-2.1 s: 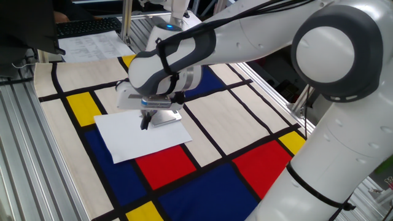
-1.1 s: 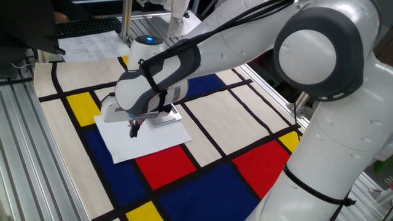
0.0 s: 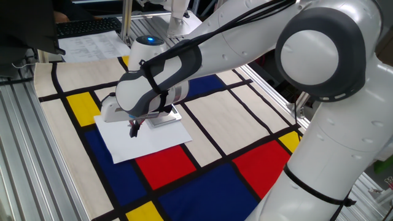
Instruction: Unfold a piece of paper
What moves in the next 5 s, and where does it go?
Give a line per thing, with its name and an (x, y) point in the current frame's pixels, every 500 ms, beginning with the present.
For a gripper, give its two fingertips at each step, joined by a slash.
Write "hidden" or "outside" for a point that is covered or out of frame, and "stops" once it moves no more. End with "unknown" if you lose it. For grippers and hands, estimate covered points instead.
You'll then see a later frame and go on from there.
gripper: (133, 136)/(133, 136) (134, 135)/(134, 135) (133, 134)/(133, 134) (132, 134)/(132, 134) (132, 136)/(132, 136) (132, 136)/(132, 136) (131, 139)/(131, 139) (129, 144)/(129, 144) (127, 151)/(127, 151) stops

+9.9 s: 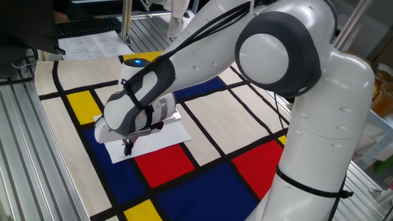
gripper: (128, 154)/(128, 154) (128, 150)/(128, 150) (133, 135)/(133, 135) (142, 128)/(142, 128) (147, 123)/(147, 123) (149, 117)/(149, 117) (149, 117)/(149, 117) (150, 120)/(150, 120) stops

